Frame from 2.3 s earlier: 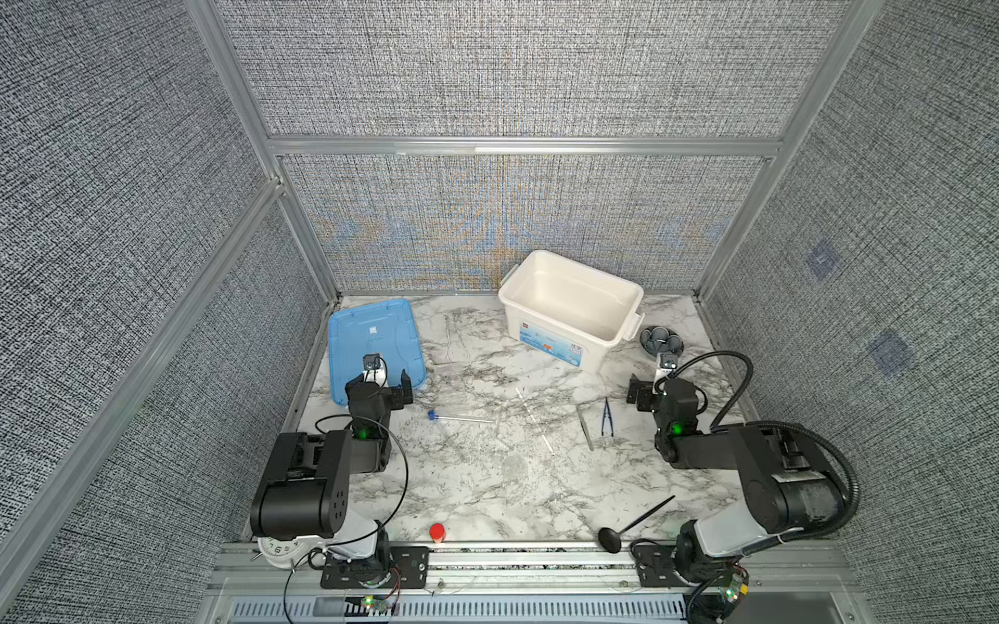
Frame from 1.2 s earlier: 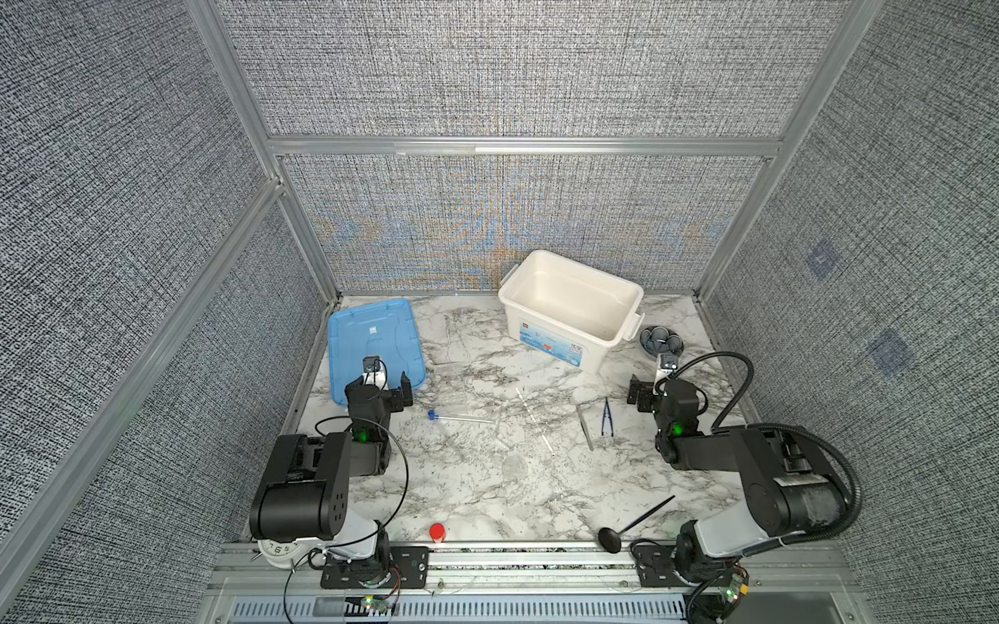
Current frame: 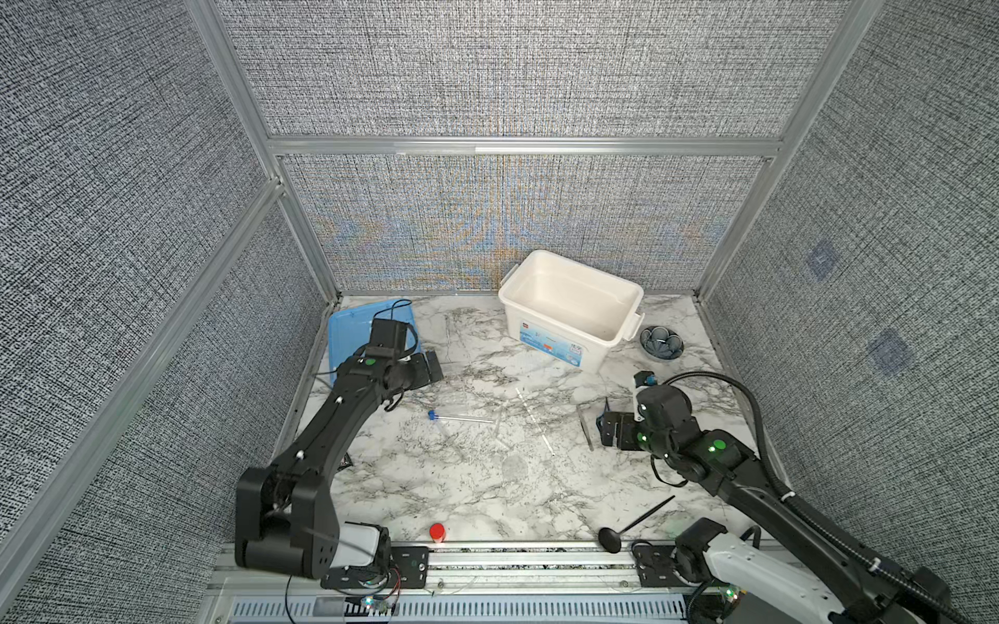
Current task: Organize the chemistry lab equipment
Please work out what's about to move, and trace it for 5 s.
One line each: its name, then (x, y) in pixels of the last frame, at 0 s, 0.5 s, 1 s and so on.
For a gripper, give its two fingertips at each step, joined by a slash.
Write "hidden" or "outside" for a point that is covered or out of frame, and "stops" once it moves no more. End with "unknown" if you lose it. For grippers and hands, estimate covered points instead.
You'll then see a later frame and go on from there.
transparent test tube rack: (473, 368) (473, 368) (475, 368) (493, 371) (505, 371) stops
robot's left gripper: (401, 382)/(438, 369) (424, 372)/(460, 367) (437, 373)/(468, 370) (460, 375)/(487, 373) (484, 371)/(511, 374) (479, 357)/(506, 363) (483, 369)/(510, 377) (477, 346)/(512, 355) (414, 386)/(455, 382) (383, 433)/(415, 408) (383, 438)/(409, 408)
robot's right gripper: (598, 421)/(638, 422) (595, 414)/(635, 415) (595, 415)/(635, 416) (594, 415)/(634, 416) (595, 416)/(635, 420) (590, 419)/(629, 423) (567, 421)/(605, 419) (550, 430)/(586, 420) (509, 434)/(537, 418) (442, 427)/(454, 400) (428, 422)/(437, 400)

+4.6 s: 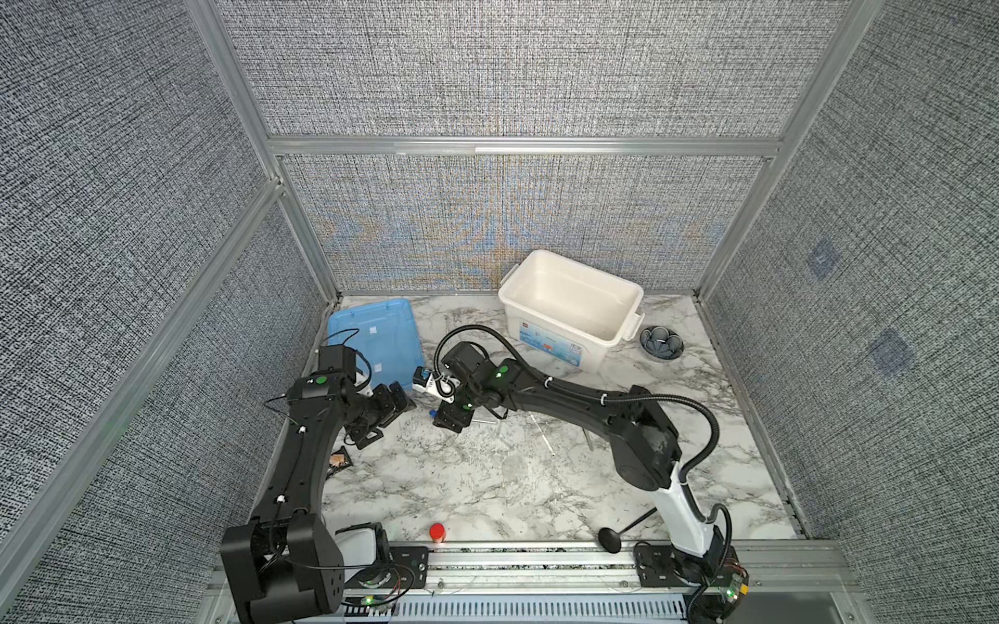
clear test tube with blue cap: (462, 417) (462, 417) (463, 419) (463, 423) (467, 423) (471, 395) (483, 366) (496, 357) stops
robot's left gripper: (383, 433)/(414, 406) (384, 438)/(409, 408) (386, 439)/(410, 408) (386, 439)/(410, 409) (387, 435)/(411, 404) (401, 412)/(419, 384) (403, 409)/(420, 381) (403, 422)/(420, 394) stops
robot's right gripper: (435, 422)/(446, 396) (429, 421)/(437, 401) (435, 422)/(440, 409) (435, 421)/(437, 414) (432, 414)/(434, 407) (446, 375)/(451, 370) (468, 341)/(474, 337) (485, 331)/(490, 328) (491, 340)/(497, 336) stops

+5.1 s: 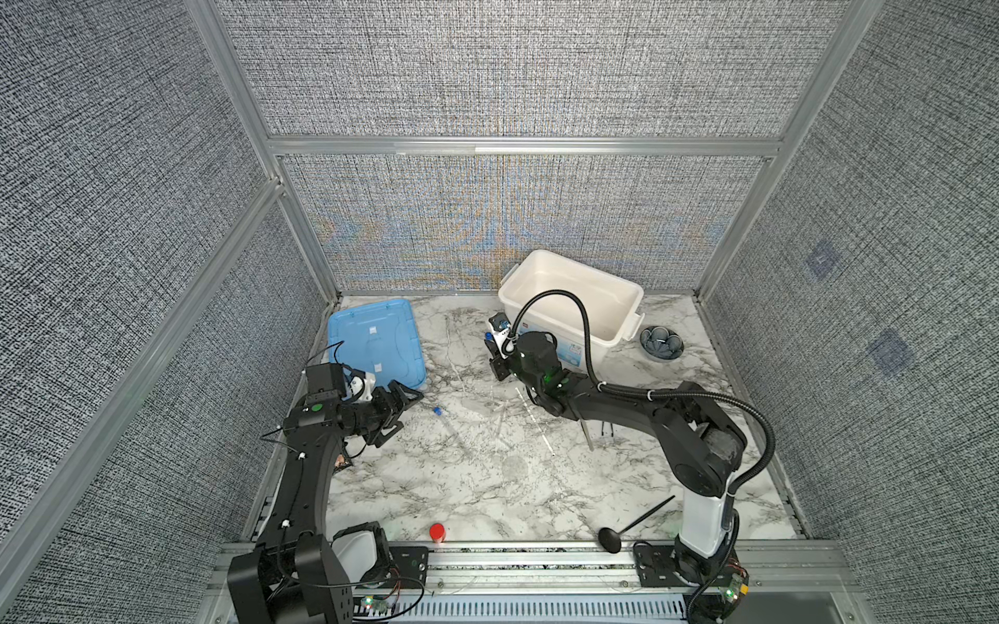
robot's left gripper: (403, 424)/(422, 397) (403, 423)/(422, 397) (403, 425)/(422, 398) (410, 429)/(432, 405) (413, 422)/(440, 408) (423, 414)/(446, 405) (428, 420)/(445, 412) (432, 419)/(441, 415) stops
robot's right gripper: (486, 340)/(492, 336) (486, 344)/(492, 340) (487, 350)/(495, 345) (497, 333)/(512, 324) (545, 373)/(565, 361) (560, 391)/(580, 378) (559, 390)/(578, 376) (555, 387)/(575, 372) (556, 393)/(576, 376) (526, 400)/(544, 383) (516, 404)/(535, 385)

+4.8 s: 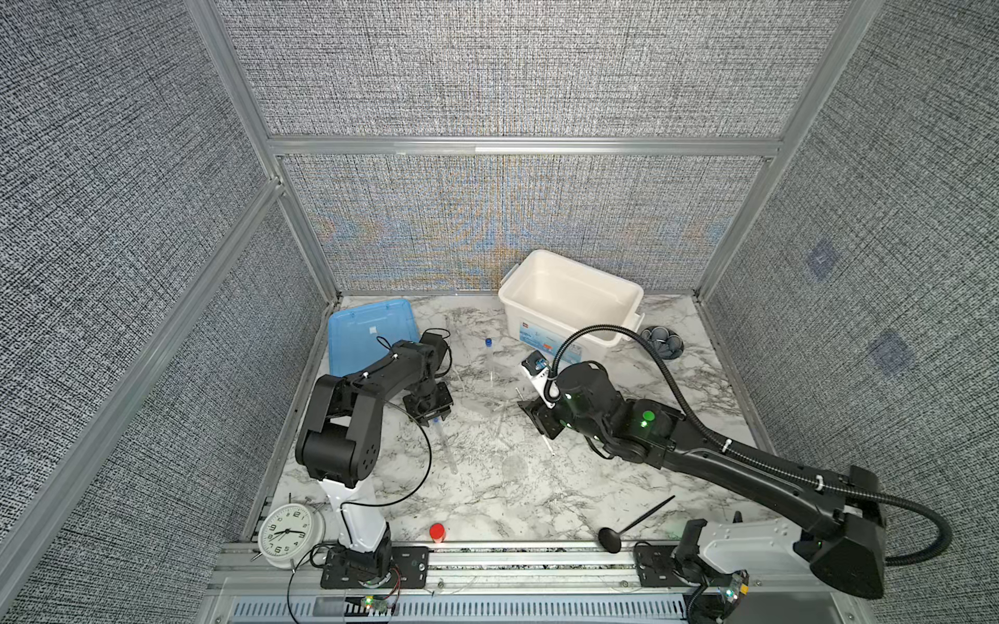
clear test tube with blue cap: (446, 438) (446, 436) (449, 425) (459, 412) (469, 415) (469, 416) (470, 416) (479, 404) (499, 377) (509, 362) (509, 355)
robot's left gripper: (428, 425)/(442, 419) (434, 423)/(440, 421) (437, 410)/(443, 407) (454, 394)/(459, 391) (460, 401)/(465, 398) (463, 400)/(467, 397) (462, 401)/(467, 398) (452, 399)/(472, 388) (429, 401)/(453, 391) stops
robot's right gripper: (519, 403)/(537, 385) (506, 408)/(524, 388) (493, 419)/(511, 401) (470, 405)/(488, 398) (463, 409)/(475, 408) (460, 412)/(468, 413) (458, 412)/(462, 412) (464, 405)/(468, 405) (484, 366)/(488, 364) (496, 342)/(500, 340) (499, 334)/(504, 332)

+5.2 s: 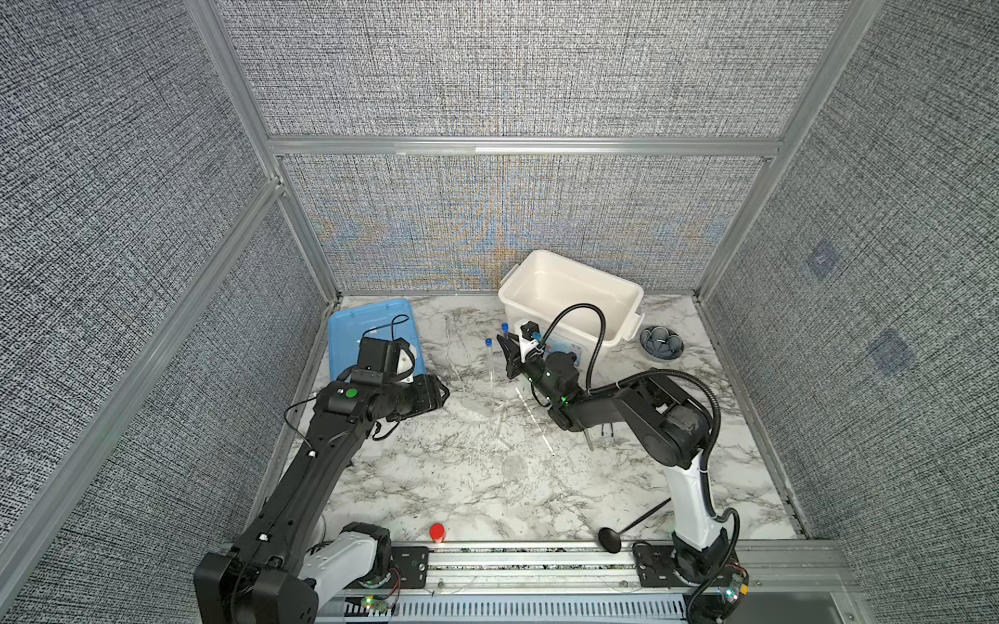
robot's left gripper: (423, 401)/(448, 393) (426, 396)/(450, 388) (426, 396)/(450, 388) (426, 397)/(450, 389) (427, 397)/(451, 390) (427, 398)/(451, 390) (429, 398)/(452, 390) (430, 401)/(461, 390) (446, 403)/(480, 400) (462, 398)/(496, 407) (463, 393)/(497, 404)
robot's right gripper: (499, 335)/(503, 333) (499, 339)/(503, 337) (501, 340)/(506, 337) (501, 343)/(507, 340) (499, 341)/(503, 338) (499, 343)/(504, 340) (500, 343)/(506, 340) (504, 335)/(516, 328) (529, 357)/(564, 337) (581, 389)/(622, 374) (599, 399)/(642, 388)

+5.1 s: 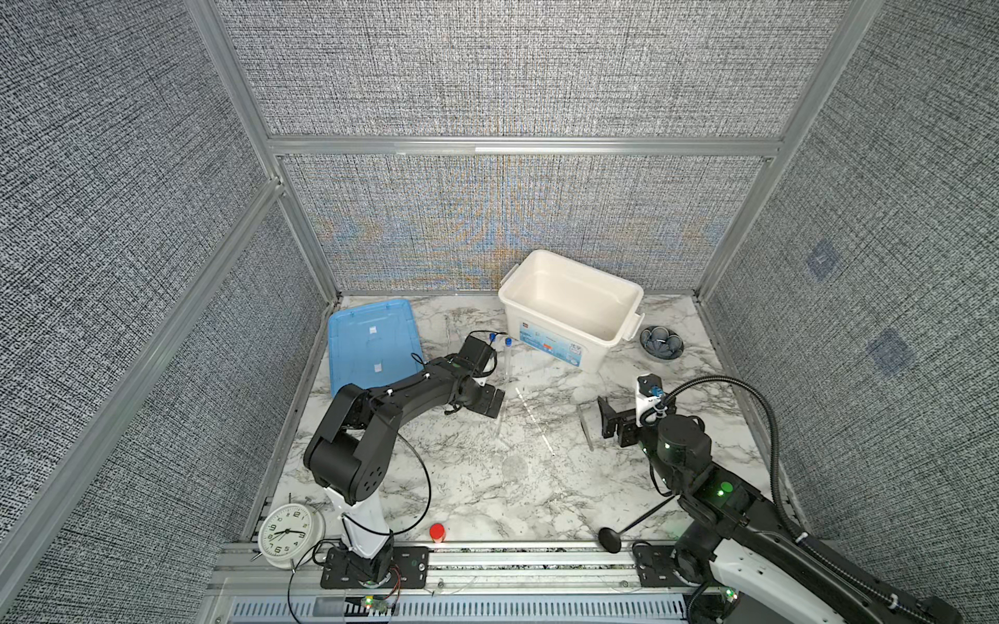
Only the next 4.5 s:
clear test tube with blue cap: (493, 356) (493, 356) (491, 358) (484, 365) (475, 376) (468, 387) stops
clear test tube with blue cap: (507, 360) (507, 360) (505, 362) (498, 367) (490, 378) (484, 389) stops
transparent test tube rack: (507, 374) (507, 374) (505, 376) (498, 381) (490, 392) (484, 402) stops
robot's left gripper: (463, 395)/(497, 407) (466, 400)/(497, 410) (465, 405)/(493, 413) (460, 411)/(488, 417) (452, 430)/(482, 435) (446, 446)/(477, 448) (444, 446)/(480, 449) (437, 441)/(476, 442) (427, 413)/(470, 420) (405, 400)/(447, 400)
robot's right gripper: (599, 398)/(642, 388) (598, 398)/(641, 387) (597, 398)/(639, 387) (593, 400)/(634, 388) (590, 403)/(631, 391) (580, 406)/(618, 392) (582, 398)/(621, 389) (573, 407)/(607, 399) (568, 423)/(597, 415) (577, 410)/(609, 405)

